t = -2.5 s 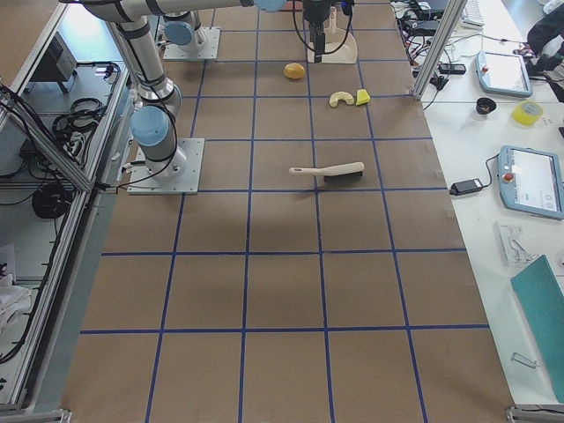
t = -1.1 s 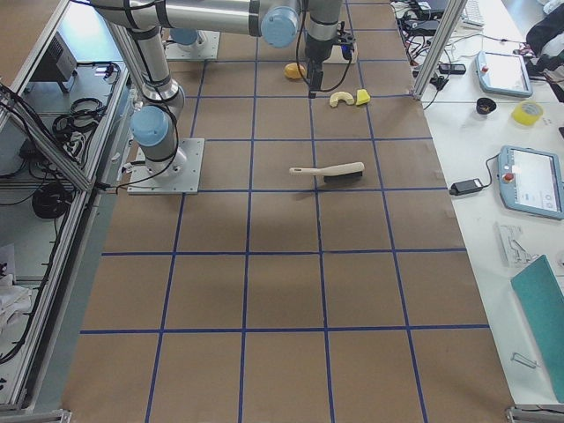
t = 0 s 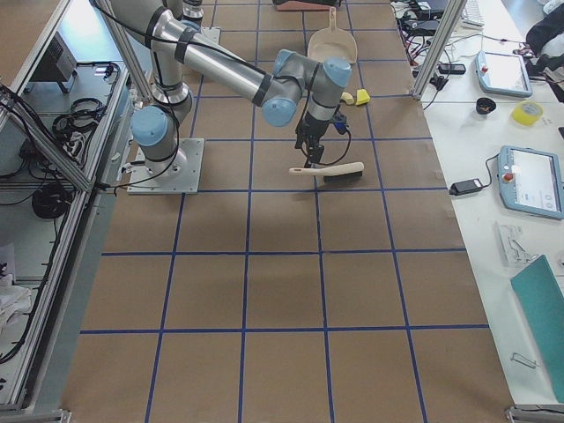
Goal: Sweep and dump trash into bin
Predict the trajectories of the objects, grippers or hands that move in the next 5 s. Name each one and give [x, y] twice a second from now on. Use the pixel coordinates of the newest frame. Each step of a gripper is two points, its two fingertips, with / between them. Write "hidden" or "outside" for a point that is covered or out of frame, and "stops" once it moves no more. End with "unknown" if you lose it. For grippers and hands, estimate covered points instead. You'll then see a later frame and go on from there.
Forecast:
cream hand brush with black bristles: [333, 172] [333, 172] [333, 171] [332, 169] [333, 162] [336, 147] [338, 132] [341, 118] [344, 107] [343, 98] [341, 89]
beige dustpan: [332, 43] [332, 43] [331, 43] [330, 43] [330, 45] [333, 49] [335, 54] [337, 57] stops
yellow sponge wedge: [362, 97] [362, 97] [362, 97] [362, 97] [362, 97] [362, 97] [362, 97] [362, 97] [361, 95] [357, 89] [353, 82]
robot's left gripper: [322, 5]/[340, 7] [325, 13]/[343, 13] [325, 17]/[342, 17] [330, 18]/[338, 19] [333, 14]/[340, 15] [335, 16]/[342, 16] [332, 20]/[339, 21] [331, 26]/[338, 26] stops
robot's right gripper: [297, 152]/[306, 170] [294, 163]/[303, 180] [291, 167]/[299, 182] [293, 171]/[297, 181] [296, 172]/[298, 178] [304, 162]/[306, 167] [301, 135]/[302, 139] [304, 116]/[305, 120] [311, 111]/[313, 114] [315, 106]/[317, 109] [306, 95]/[308, 98]

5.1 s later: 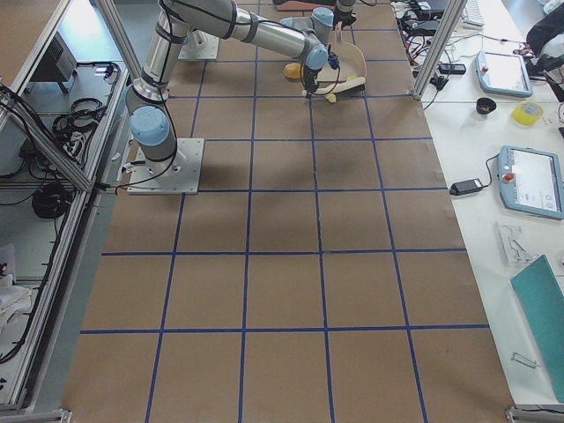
cream hand brush with black bristles: [341, 87] [332, 72] [330, 68] [333, 71] [330, 75] [320, 81] [311, 88] [317, 85] [324, 81] [316, 81] [293, 85]
beige dustpan: [340, 60] [340, 59] [340, 59] [340, 59] [340, 59] [340, 60] [340, 60] [340, 60] [339, 61] [335, 55] [326, 44]
pale curved croissant piece: [332, 93] [325, 79] [322, 75] [320, 78] [319, 79] [319, 79] [318, 78] [322, 74] [326, 70] [324, 61] [316, 48]
yellow sponge wedge: [352, 81] [345, 66] [342, 60] [343, 61] [344, 61] [344, 61] [344, 61] [343, 62] [343, 63] [339, 58] [331, 45]
robot's left gripper: [334, 29]/[341, 29] [334, 29]/[341, 29] [334, 29]/[341, 29] [334, 29]/[341, 29] [334, 29]/[341, 29] [334, 29]/[341, 29] [334, 30]/[341, 30] [334, 30]/[341, 30] [334, 32]/[340, 32] [333, 30]/[340, 30] [331, 13]/[337, 15]
robot's right gripper: [304, 92]/[305, 96] [291, 76]/[293, 80] [292, 62]/[293, 67] [295, 58]/[295, 63] [295, 73]/[296, 78] [274, 80]/[274, 84] [274, 75]/[273, 79] [288, 62]/[287, 67] [294, 65]/[293, 70] [287, 79]/[288, 82] [264, 81]/[264, 84]

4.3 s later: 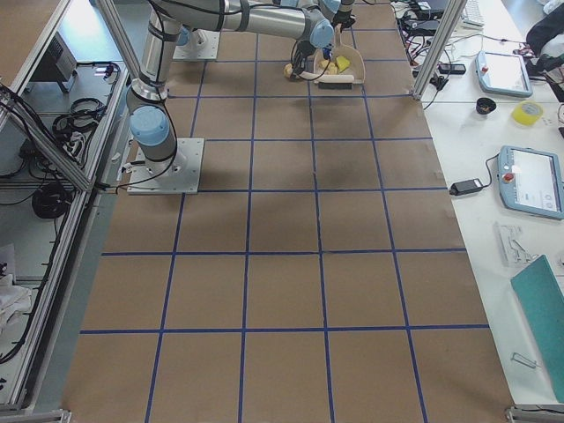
cream hand brush with black bristles: [328, 79] [304, 83] [282, 87] [278, 79] [275, 72] [273, 67] [279, 62] [286, 56] [296, 58] [314, 80] [332, 103]
beige dustpan: [339, 61] [330, 49] [321, 39] [315, 42] [308, 45] [304, 48] [304, 48] [305, 49] [305, 49] hidden hidden
orange bread roll: [294, 71] [294, 71] [294, 70] [295, 70] [296, 70] [297, 69] [304, 65] [313, 60] [320, 57] hidden hidden
pale curved croissant piece: [328, 68] [320, 54] [312, 42] [306, 46] [300, 51] [296, 54] hidden hidden hidden hidden hidden
yellow sponge wedge: [343, 63] [335, 51] [326, 40] [320, 43] [314, 47] [309, 49] [310, 49] [310, 49] [310, 48] hidden hidden
robot's left gripper: [334, 32]/[340, 32] [333, 22]/[340, 23] [323, 9]/[330, 10] [310, 15]/[316, 15] [304, 18]/[310, 18] [304, 19]/[311, 19] [305, 19]/[311, 19] [305, 20]/[311, 20] [307, 21]/[313, 21] [313, 9]/[320, 9] outside
robot's right gripper: [292, 73]/[292, 77] [277, 83]/[278, 86] [245, 74]/[245, 77] [225, 59]/[223, 62] [228, 55]/[226, 58] [246, 48]/[245, 52] [259, 37]/[258, 42] [256, 41]/[255, 45] [255, 44]/[254, 48] [270, 61]/[270, 65] [289, 97]/[289, 102]

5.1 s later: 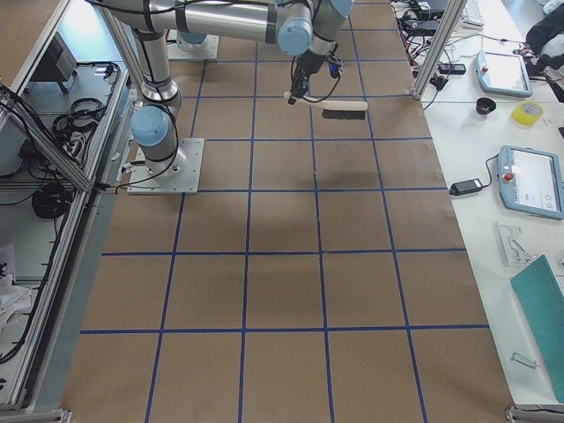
cream hand brush with black bristles: [335, 107] [351, 156] [352, 169] [350, 178] stops
robot's right gripper: [294, 105]/[294, 110] [310, 157]/[310, 163] [311, 178]/[312, 184] [309, 178]/[310, 184] [307, 177]/[307, 183] [307, 177]/[307, 182] [306, 178]/[307, 183] [307, 174]/[308, 187] [315, 163]/[317, 182] [317, 136]/[319, 155] [314, 98]/[317, 117]

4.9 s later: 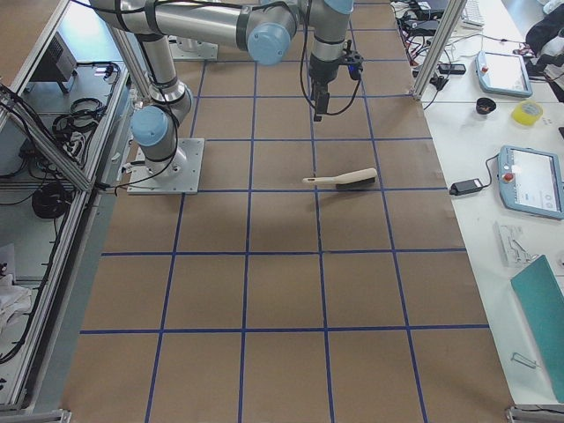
robot's left gripper: outside outside outside outside outside outside outside outside [335, 13]/[341, 13] [332, 20]/[339, 20] [329, 23]/[336, 22]
robot's right gripper: [315, 102]/[317, 122] [313, 62]/[313, 80] [311, 57]/[309, 74] [307, 59]/[305, 76] stops

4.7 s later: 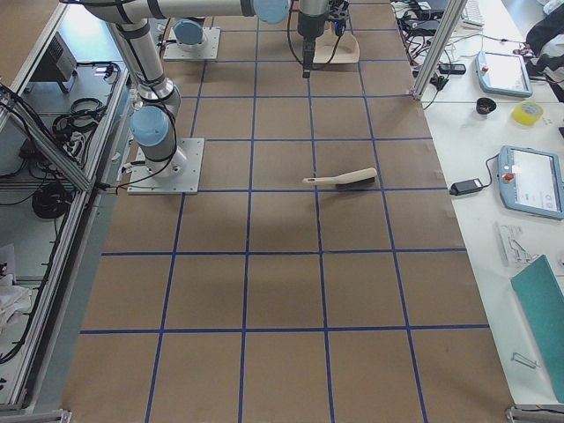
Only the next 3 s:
robot's left gripper: [330, 22]/[337, 21] [328, 23]/[336, 23] [327, 20]/[338, 19] outside/[348, 1] outside outside outside

